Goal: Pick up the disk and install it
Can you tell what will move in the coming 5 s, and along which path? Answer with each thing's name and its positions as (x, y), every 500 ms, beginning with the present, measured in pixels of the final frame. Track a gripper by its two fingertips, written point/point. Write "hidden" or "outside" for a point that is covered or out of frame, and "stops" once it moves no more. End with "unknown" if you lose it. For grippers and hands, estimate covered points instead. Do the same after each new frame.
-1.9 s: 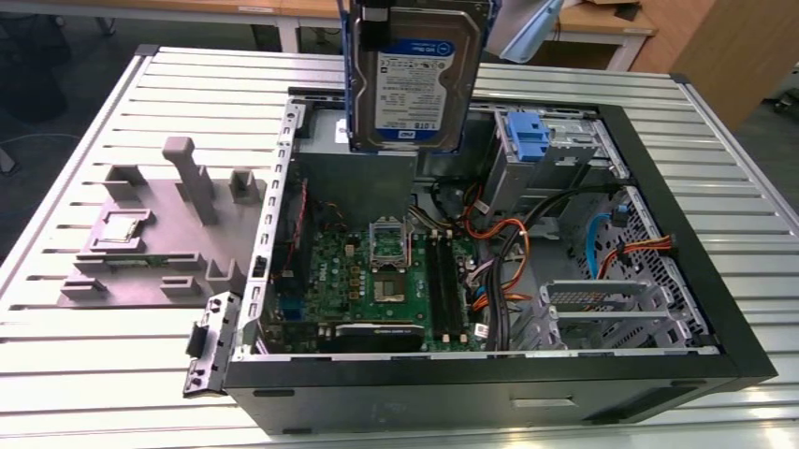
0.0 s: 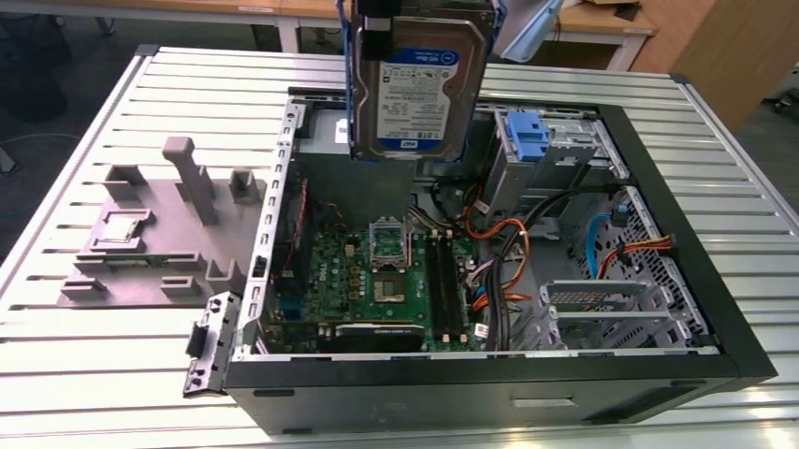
hard disk in blue caddy: (417, 80) (419, 87) (420, 94) (422, 102) (427, 107) (436, 111) (445, 115) (454, 117) (465, 118) (476, 120) (483, 124)
black Robotiq gripper: (377, 59)/(377, 47) (378, 67)/(378, 55) (378, 75)/(378, 63) (379, 83)/(379, 70) (383, 89)/(383, 77) (392, 94)/(392, 81) (401, 98)/(401, 86) (411, 101)/(411, 88) (423, 102)/(423, 90) (435, 104)/(434, 91) (443, 108)/(442, 96)

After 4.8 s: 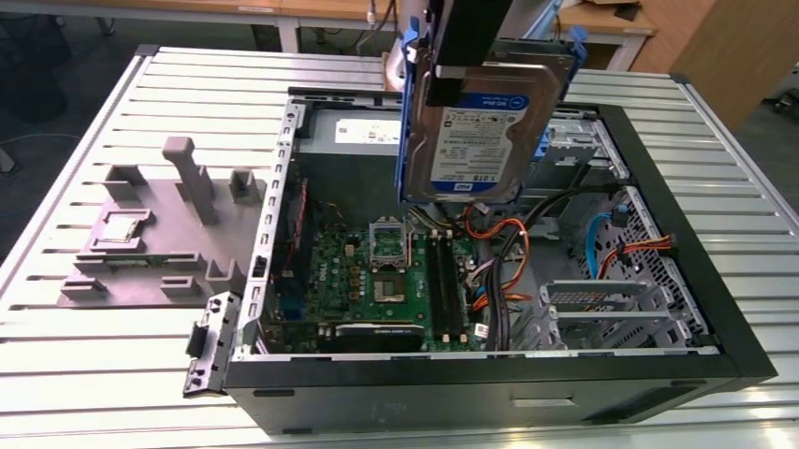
hard disk in blue caddy: (482, 121) (485, 129) (487, 137) (490, 144) (491, 146) (491, 147) (492, 147) (505, 151) (521, 156) (537, 159) (545, 167)
black Robotiq gripper: (442, 105)/(441, 92) (444, 113)/(443, 100) (446, 121)/(445, 109) (448, 129)/(447, 117) (448, 131)/(447, 119) (448, 132)/(447, 119) (448, 132)/(447, 120) (462, 137)/(461, 125) (479, 142)/(478, 130) (497, 146)/(495, 133) (505, 154)/(503, 141)

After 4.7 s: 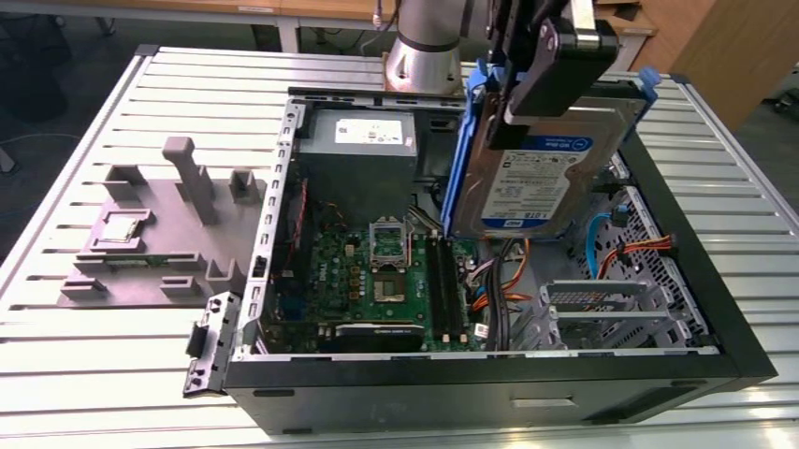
hard disk in blue caddy: (543, 161) (546, 171) (549, 180) (552, 188) (564, 192) (575, 197) (587, 201) (599, 205) (609, 211) (620, 216) (631, 221)
black Robotiq gripper: (504, 147)/(502, 135) (506, 159)/(504, 145) (509, 169)/(506, 155) (512, 178)/(509, 165) (525, 183)/(523, 169) (539, 187)/(536, 173) (552, 192)/(549, 177) (566, 197)/(562, 182) (579, 202)/(575, 187) (593, 208)/(588, 193) (607, 213)/(602, 198)

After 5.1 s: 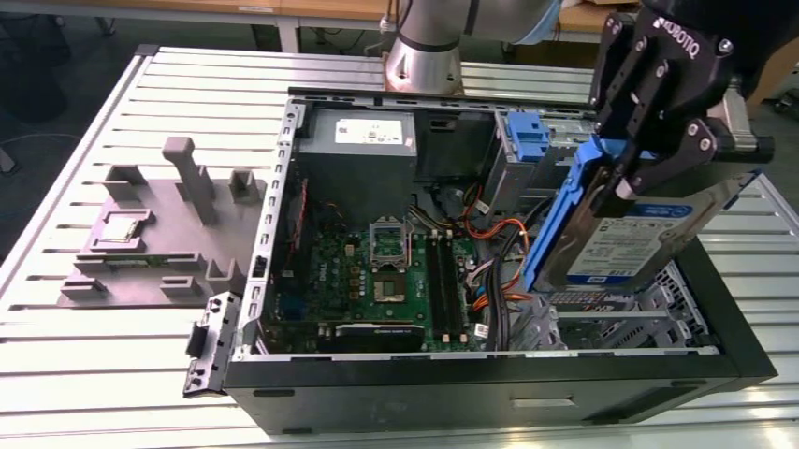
hard disk in blue caddy: (633, 222) (648, 224) (656, 227) (660, 231) (660, 234) (660, 236) (658, 239) (657, 241) (656, 242) stops
black Robotiq gripper: (609, 215)/(604, 200) (624, 218)/(619, 203) (635, 221)/(629, 206) (641, 224)/(635, 210) (643, 228)/(636, 213) (643, 231)/(637, 216) (642, 234)/(636, 219) (641, 236)/(635, 221) (640, 239)/(634, 224) stops

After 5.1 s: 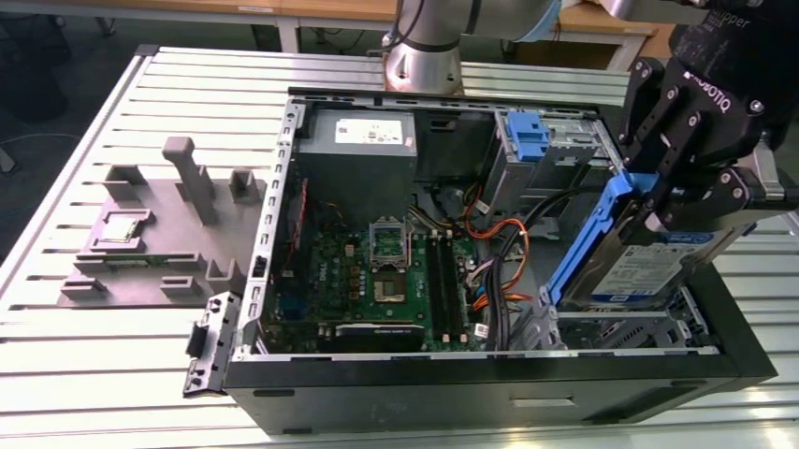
hard disk in blue caddy: (654, 247) (653, 249) (652, 251) (651, 252) (650, 255) (649, 257) (647, 260) (646, 262) (644, 264) stops
black Robotiq gripper: (635, 243)/(629, 228) (634, 245)/(628, 230) (633, 247)/(627, 232) (632, 249)/(626, 234) (630, 251)/(624, 236) (629, 254)/(623, 239) (626, 256)/(620, 241) (625, 258)/(618, 244) (623, 261)/(617, 246) stops

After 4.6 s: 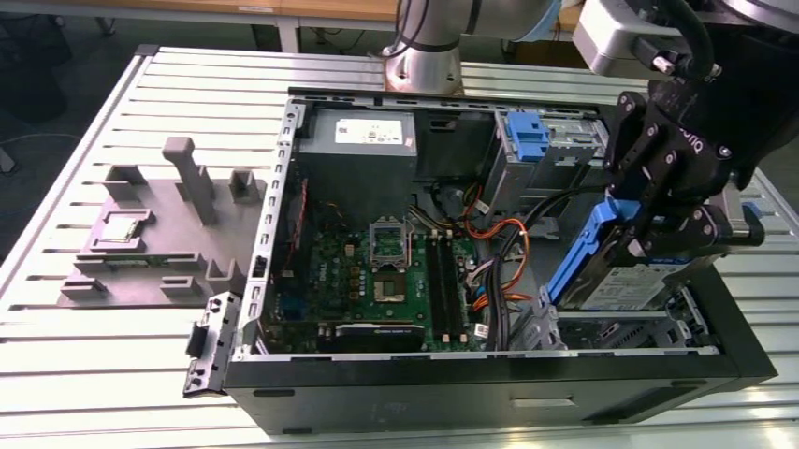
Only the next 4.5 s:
hard disk in blue caddy: (642, 267) (641, 269) (640, 271) (638, 273) (636, 275) (634, 277) (632, 279) (630, 282) (628, 286) (626, 289)
black Robotiq gripper: (621, 264)/(614, 249) (619, 266)/(612, 251) (617, 269)/(610, 254) (614, 272)/(608, 257) (612, 274)/(606, 259) (610, 277)/(604, 262) (609, 279)/(603, 264) (608, 281)/(602, 266) stops

